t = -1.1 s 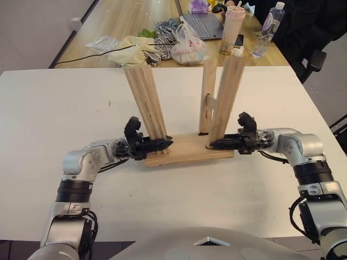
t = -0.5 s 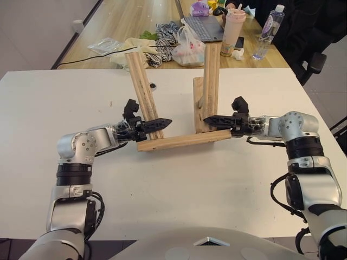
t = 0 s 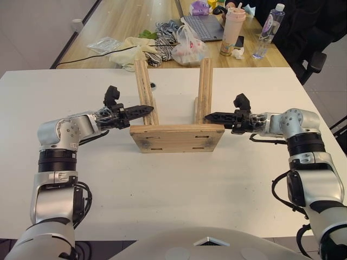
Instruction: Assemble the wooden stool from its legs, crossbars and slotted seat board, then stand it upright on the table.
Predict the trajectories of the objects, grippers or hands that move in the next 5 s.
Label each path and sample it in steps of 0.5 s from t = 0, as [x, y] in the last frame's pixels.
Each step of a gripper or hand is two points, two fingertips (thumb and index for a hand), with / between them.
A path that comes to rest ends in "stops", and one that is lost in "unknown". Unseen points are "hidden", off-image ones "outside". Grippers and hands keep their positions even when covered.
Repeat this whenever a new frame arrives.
wooden stool: [176, 114] [160, 115] [158, 113] [159, 112] [164, 106] [163, 81] [168, 75] stops
left gripper: [154, 108]/[150, 111] [128, 114]/[124, 115] [115, 136]/[110, 126] [133, 143]/[128, 132] [133, 122]/[128, 116] [111, 55]/[113, 63] [118, 65]/[119, 73] [112, 97]/[109, 96] [125, 111]/[120, 113] [127, 109]/[125, 110] [110, 111]/[108, 111]
right gripper: [204, 117]/[208, 119] [219, 121]/[223, 119] [202, 153]/[206, 133] [197, 144]/[198, 133] [206, 125]/[209, 118] [217, 60]/[216, 69] [220, 49]/[221, 64] [253, 83]/[250, 96] [240, 112]/[239, 117] [235, 112]/[234, 118] [227, 109]/[225, 115]
human hand on the left: outside outside outside outside outside outside outside outside [232, 7]/[227, 7] [224, 10]/[218, 9] [224, 11]/[218, 9]

